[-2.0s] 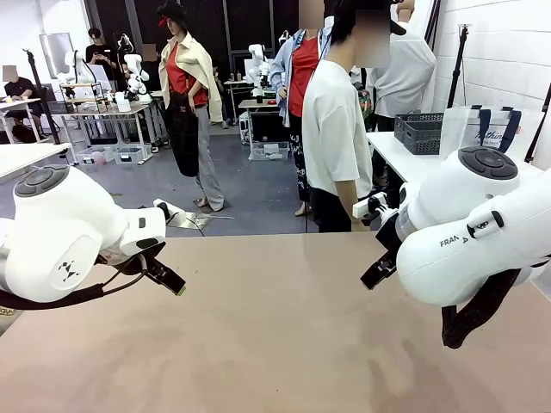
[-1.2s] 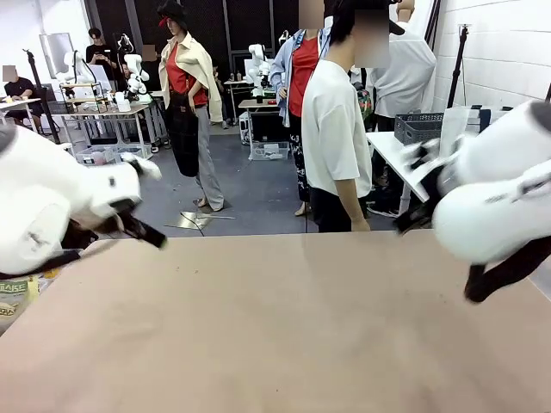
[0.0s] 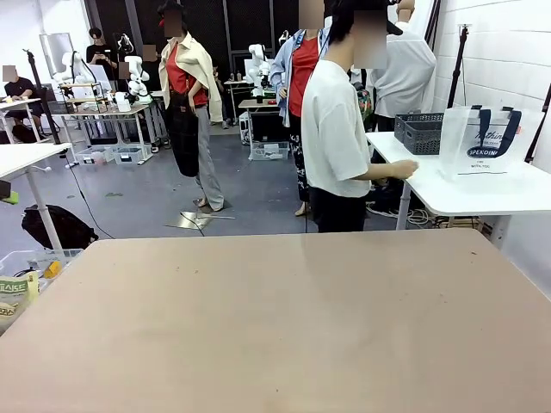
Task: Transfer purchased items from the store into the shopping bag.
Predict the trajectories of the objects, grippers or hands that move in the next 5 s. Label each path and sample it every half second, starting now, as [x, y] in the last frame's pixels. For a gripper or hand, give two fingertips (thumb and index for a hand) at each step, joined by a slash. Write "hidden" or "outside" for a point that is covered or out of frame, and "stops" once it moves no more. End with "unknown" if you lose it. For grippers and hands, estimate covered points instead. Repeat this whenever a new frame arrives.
white shopping bag with navy handles: [480, 143] [478, 142] [475, 141] [468, 138] [422, 121] [400, 125] [347, 136] [294, 157] [268, 170] [260, 205] [262, 254]
hand on the left: [416, 163]/[418, 168] [424, 154]/[429, 159] [431, 144]/[440, 151] [434, 136]/[445, 142] [385, 136]/[398, 139] [356, 139]/[368, 142] [304, 150]/[312, 154] [262, 157]/[269, 161] outside outside [253, 182]/[248, 192]
hand on the right: outside outside outside outside outside outside [332, 207]/[337, 213] [336, 221]/[341, 224] [351, 233]/[356, 241] [351, 241]/[356, 250] outside

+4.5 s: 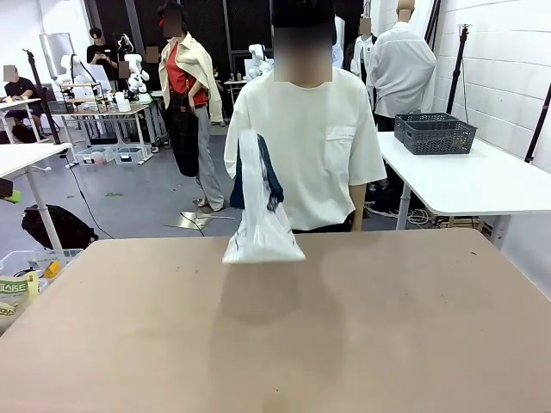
white shopping bag with navy handles: [260, 205] [262, 254] stops
hand on the left: outside [253, 182]/[248, 192] [244, 182]/[242, 193] outside outside outside outside [312, 234]/[307, 243] [375, 190]/[375, 199] [405, 151]/[408, 156] [428, 135]/[436, 142]
hand on the right: [351, 241]/[356, 250] outside outside outside [340, 237]/[346, 244] [339, 234]/[345, 241] [337, 224]/[340, 231] [338, 211]/[340, 218] outside outside outside
robot's left gripper: [16, 199]/outside [16, 199]/outside [16, 199]/outside [16, 199]/outside [25, 189]/outside [144, 115]/[112, 104] [179, 106]/[150, 96] [209, 122]/[182, 113] [243, 146]/[216, 142] [251, 162]/[225, 161] [250, 173]/[224, 173]
robot's right gripper: outside outside outside outside outside [502, 130]/[459, 127] [438, 146]/[399, 148] [415, 159]/[373, 157] [325, 172]/[282, 163] [300, 185]/[258, 174] [286, 197]/[244, 188]

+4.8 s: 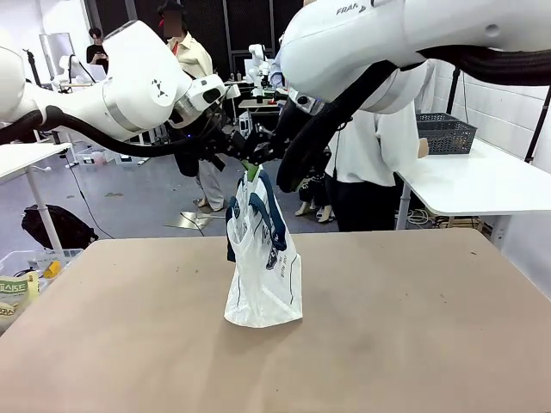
white shopping bag with navy handles: [262, 254] [262, 254] [262, 254] [262, 254] [261, 251] [258, 238] [236, 234] [240, 239] stops
dark gray plastic basket: [440, 138] [440, 138] [438, 139] [428, 142] [421, 145] [411, 145] [402, 151] [381, 162] [358, 177] [354, 197] [362, 215]
brown spiral notebook: hidden hidden hidden hidden hidden hidden hidden hidden [348, 187] [357, 198] [366, 215]
hand on the left: [426, 140]/[429, 146] [432, 127]/[446, 135] [432, 126]/[451, 134] [424, 133]/[439, 143] [419, 133]/[430, 146] [399, 133]/[414, 145] [385, 141]/[401, 149] [353, 157]/[367, 166] [319, 170]/[331, 182] [310, 186]/[318, 200] [316, 195]/[320, 213]
hand on the right: outside outside outside outside outside outside outside outside [359, 151]/[368, 161] [372, 160]/[381, 174] [387, 173]/[396, 189]
robot's left gripper: [252, 170]/[225, 170] [250, 176]/[224, 176] [251, 179]/[225, 179] [252, 188]/[234, 188] [247, 191]/[241, 191] [225, 192]/[224, 192] [177, 188]/[176, 188] [199, 199]/[199, 199] [199, 195]/[199, 195] [194, 189]/[194, 189] [195, 190]/[195, 190]
robot's right gripper: [292, 190]/[250, 180] [279, 212]/[237, 203] [277, 220]/[236, 212] [270, 222]/[244, 218] [261, 221]/[257, 220] [288, 211]/[287, 211] [307, 218]/[306, 218] [294, 219]/[293, 219] [294, 220]/[293, 220] stops

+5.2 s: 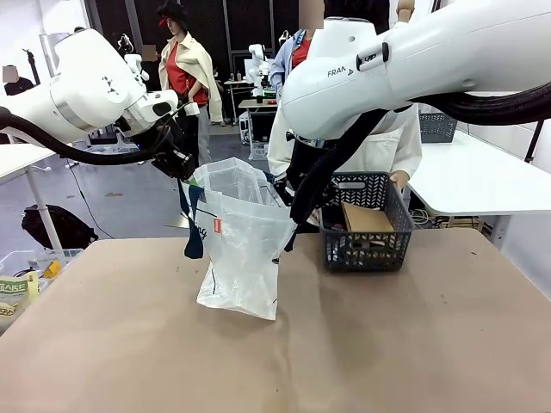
dark gray plastic basket: [364, 222] [376, 251] [377, 256] stops
brown spiral notebook: [368, 222] [378, 251] [379, 256] [379, 258] [379, 258] [379, 258] [379, 258] [381, 254] [372, 223] [306, 152] [250, 161]
black and red tool: [341, 227] [348, 255] [350, 258] stops
hand on the left: [318, 197]/[320, 217] [322, 209]/[324, 234] [323, 212]/[324, 238] [324, 213]/[325, 240] [324, 213]/[325, 240] [326, 212]/[326, 236] [341, 210]/[336, 228] [363, 229]/[362, 243] [345, 207]/[352, 201] [275, 139]/[281, 131] [247, 141]/[253, 139]
hand on the right: [391, 177]/[400, 194] [399, 201]/[406, 217] [401, 206]/[407, 221] stops

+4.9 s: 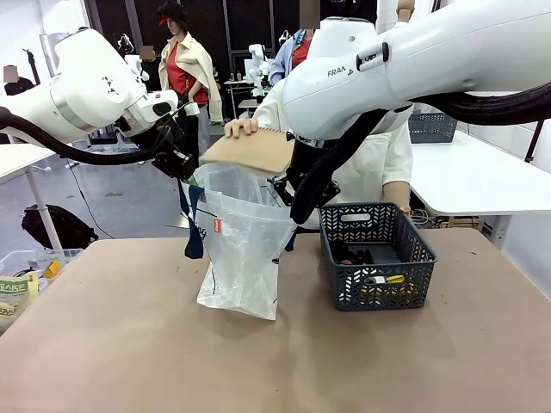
brown spiral notebook: [250, 150] [250, 206] hidden hidden hidden hidden hidden hidden hidden hidden hidden
black and red tool: [351, 259] [351, 259] [351, 259] [354, 259] [357, 257] [362, 229] [329, 182] [282, 151] hidden hidden hidden
hand on the left: [244, 136]/[255, 131] [256, 163]/[244, 169] [352, 227]/[347, 237] [360, 241]/[352, 253] [366, 250]/[356, 264] [365, 215]/[354, 241] [328, 171]/[325, 197] [282, 144]/[272, 172] [269, 176]/[257, 198] [256, 208]/[242, 224] [258, 173]/[240, 189]

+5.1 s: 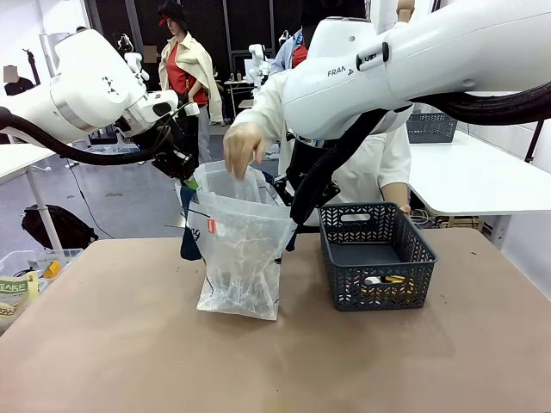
yellow utility knife: [388, 280] [388, 280] [388, 280] [388, 280] [388, 280] [387, 278] [380, 261] [363, 198] [304, 160] hidden hidden
small white tube: [371, 281] [371, 281] [371, 281] [371, 281] [371, 281] [367, 279] [355, 261] hidden [239, 142] hidden hidden
hand on the left: [259, 163]/[240, 179] [353, 206]/[349, 213] [358, 252]/[349, 265] [362, 254]/[370, 262] [390, 256]/[409, 255] [372, 274]/[386, 279] [353, 260]/[378, 269] [347, 197]/[362, 207] [296, 158]/[299, 168] [263, 159]/[256, 169] [260, 175]/[249, 187]

